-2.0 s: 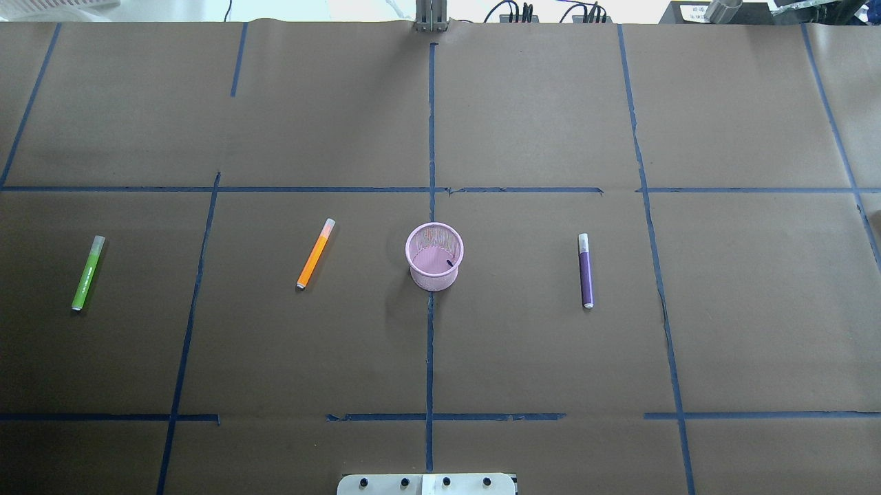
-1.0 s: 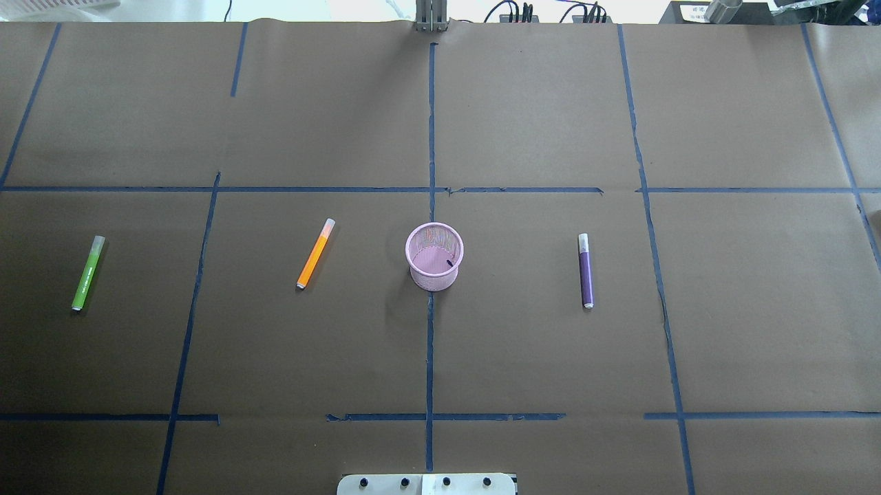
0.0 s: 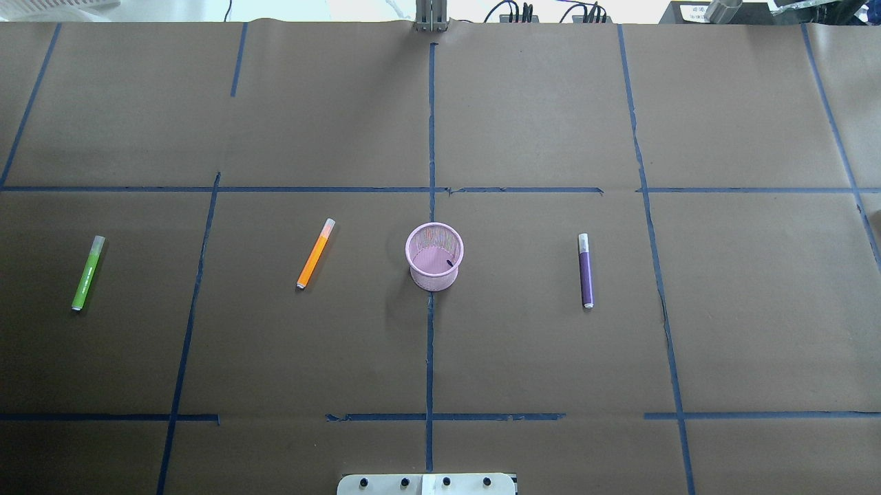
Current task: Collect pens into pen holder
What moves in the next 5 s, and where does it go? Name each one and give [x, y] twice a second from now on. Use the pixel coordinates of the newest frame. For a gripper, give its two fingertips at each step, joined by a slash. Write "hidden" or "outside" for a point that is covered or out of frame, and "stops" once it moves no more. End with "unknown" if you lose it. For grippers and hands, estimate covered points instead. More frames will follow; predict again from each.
robot's left gripper: outside outside outside/[15, 172] [43, 167]/[86, 186] [19, 210]/[70, 218] [52, 249]/[104, 255] [69, 255]/[119, 262] [79, 253]/[125, 259] [79, 259]/[124, 265] [68, 252]/[112, 257] [67, 251]/[110, 256]

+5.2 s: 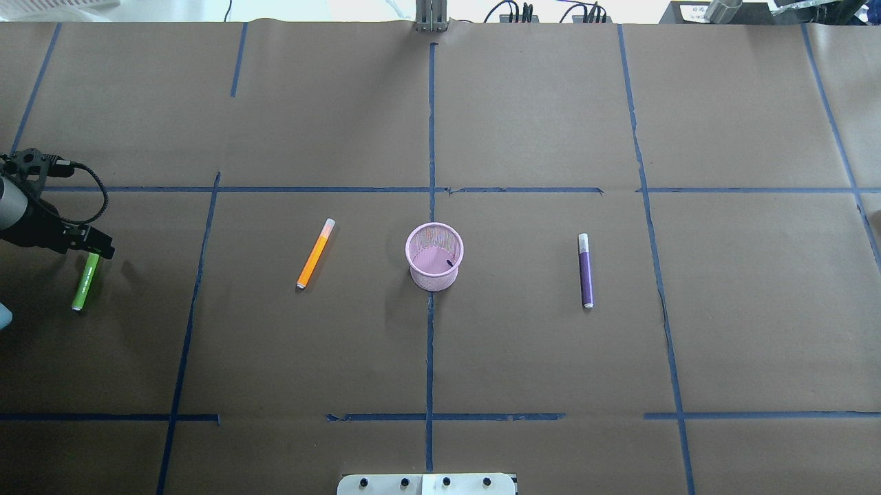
green pen: [88, 274] [88, 274] [88, 274] [88, 274] [88, 274] [93, 267] [124, 251] [219, 218] [314, 185] [402, 174] [423, 202]
robot's left gripper: [67, 249]/[110, 254] [67, 246]/[109, 251] [70, 247]/[112, 253] [79, 255]/[115, 260] [82, 258]/[108, 262] [91, 258]/[100, 259] [121, 226]/[130, 228] [213, 143]/[222, 147] [334, 134]/[342, 138] [403, 157]/[412, 162] [423, 187]/[432, 191]

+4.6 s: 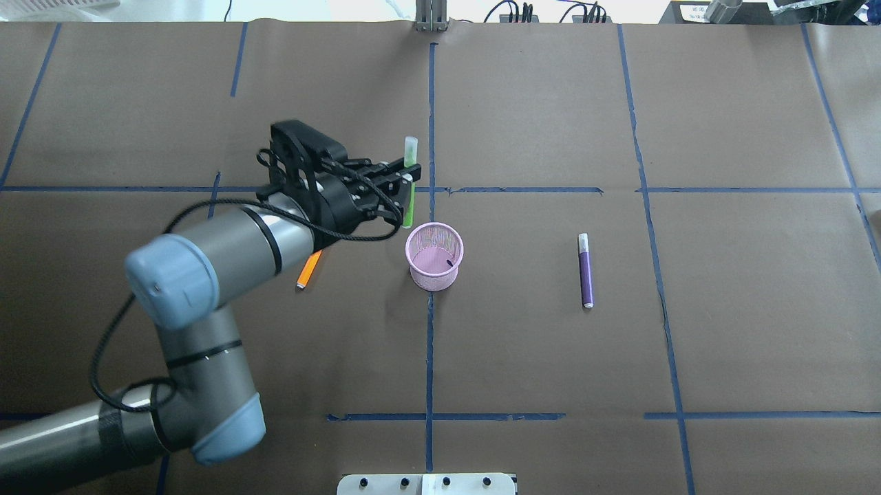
green pen: [409, 182] [425, 205] [436, 222] [435, 241] stops
robot's left gripper: [407, 163]/[416, 167] [424, 189]/[433, 193] [435, 205]/[444, 209] [434, 212]/[458, 226] [428, 202]/[473, 233] [402, 159]/[448, 191] [317, 140]/[360, 170] [291, 140]/[333, 169] stops

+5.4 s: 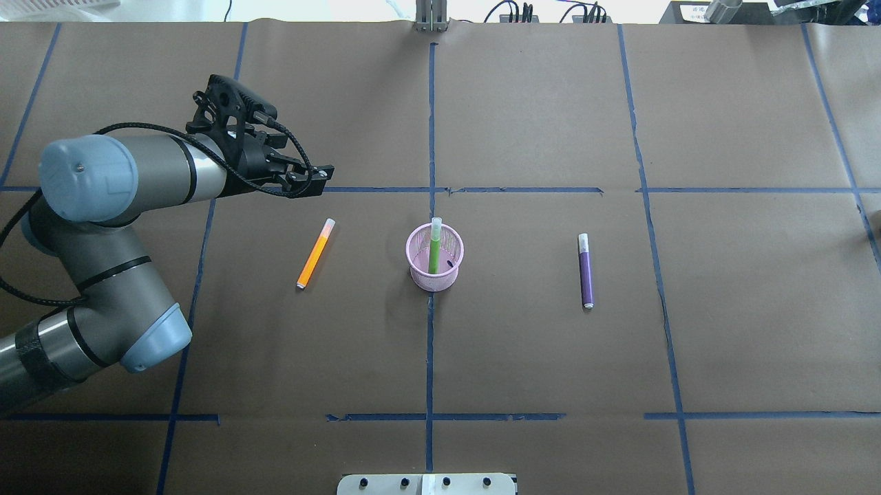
yellow pen: hidden hidden [876, 154] [833, 113] [688, 89] [552, 121] [452, 174] [433, 208] [431, 231] [429, 247] [429, 247]
robot's left gripper: [289, 142]/[330, 171] [289, 142]/[331, 171] [284, 155]/[326, 183] [273, 187]/[315, 213] [268, 198]/[310, 223] [267, 201]/[310, 225] stops
robot's right gripper: outside outside [880, 183]/outside [839, 94]/[847, 91] [675, 62]/[684, 60] [504, 115]/[514, 113] [439, 159]/[449, 156] [424, 195]/[434, 192] [425, 211]/[434, 208] [405, 222]/[441, 208] [403, 216]/[455, 195]

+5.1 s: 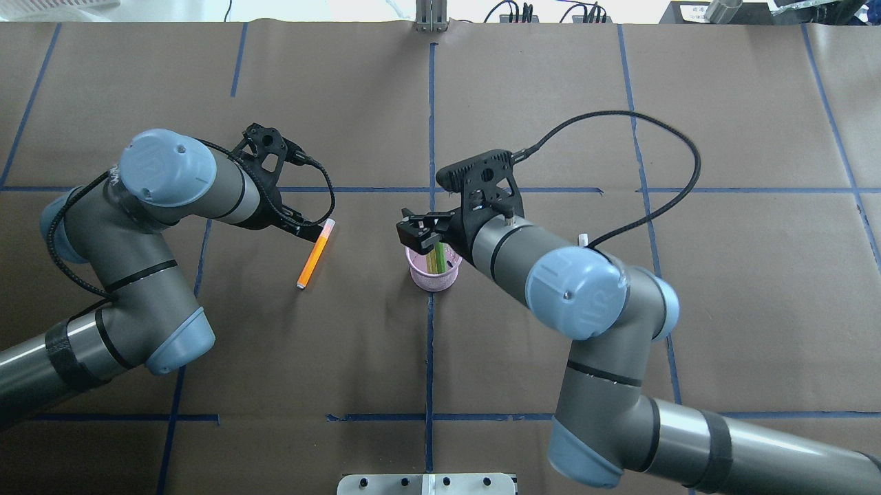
orange pen: [315, 253] [315, 253] [315, 253] [315, 253] [315, 253] [315, 253] [315, 255] [317, 244] [330, 193] [377, 171] [411, 192]
robot's left gripper: [271, 206]/[313, 230] [287, 207]/[329, 229] [296, 216]/[338, 234] [305, 225]/[344, 241] [310, 231]/[345, 245] [310, 233]/[342, 245] [319, 236]/[333, 242] [323, 234]/[331, 238] [335, 173]/[344, 177] [383, 130]/[392, 133] [412, 177]/[419, 180]
robot's right gripper: [408, 214]/[461, 193] [483, 205]/[539, 188] [537, 198]/[594, 188] [544, 195]/[602, 189] [545, 194]/[603, 189] [544, 194]/[603, 189] [544, 194]/[602, 189] [544, 193]/[602, 189] [555, 200]/[613, 200] [566, 204]/[624, 209] [567, 205]/[624, 211]

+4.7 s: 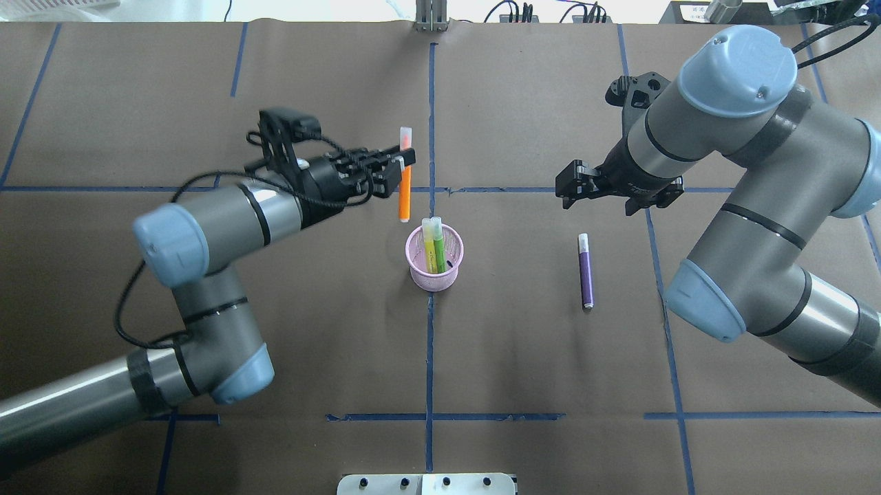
orange pen: [405, 175] [417, 206] [429, 208] [436, 237] [435, 247] stops
robot's left gripper: [405, 152]/[412, 154] [416, 185]/[423, 188] [427, 187]/[434, 190] [428, 196]/[440, 201] [420, 193]/[450, 207] [398, 162]/[431, 179] [315, 106]/[354, 120] [254, 94]/[291, 111] [242, 97]/[279, 115] [238, 100]/[274, 119] [236, 101]/[272, 122]
robot's right gripper: [567, 204]/[624, 210] [567, 205]/[624, 211] [568, 206]/[625, 212] [569, 206]/[626, 212] [569, 206]/[626, 212] [578, 216]/[634, 220] [564, 228]/[615, 230] [559, 243]/[608, 243] [561, 253]/[609, 253] [564, 255]/[611, 255] [577, 257]/[596, 256]

